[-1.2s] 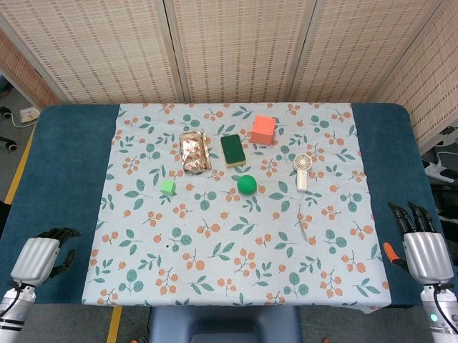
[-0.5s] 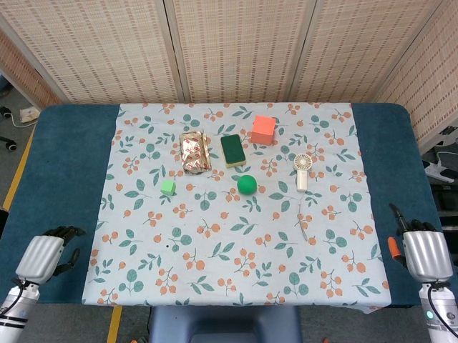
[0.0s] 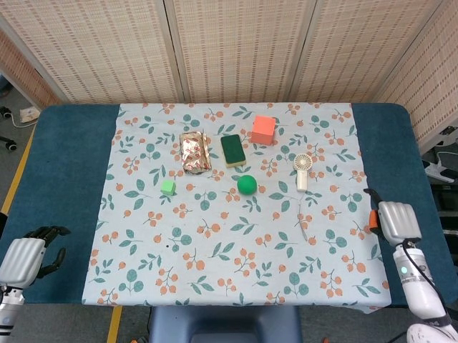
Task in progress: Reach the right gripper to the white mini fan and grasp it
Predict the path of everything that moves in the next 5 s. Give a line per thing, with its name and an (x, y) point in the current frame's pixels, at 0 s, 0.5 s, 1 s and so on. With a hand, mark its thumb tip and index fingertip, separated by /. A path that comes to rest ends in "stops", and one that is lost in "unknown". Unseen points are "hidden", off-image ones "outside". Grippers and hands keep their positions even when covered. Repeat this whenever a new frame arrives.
left robot hand: (63, 249)/(69, 232) (67, 256)/(74, 239) (70, 257)/(76, 241) stops
right robot hand: (374, 210)/(364, 190) (342, 197)/(333, 180) (330, 195)/(322, 179) (327, 191)/(320, 175) (319, 192)/(311, 176) (313, 191)/(306, 174) (313, 189)/(305, 173) (312, 189)/(305, 172) stops

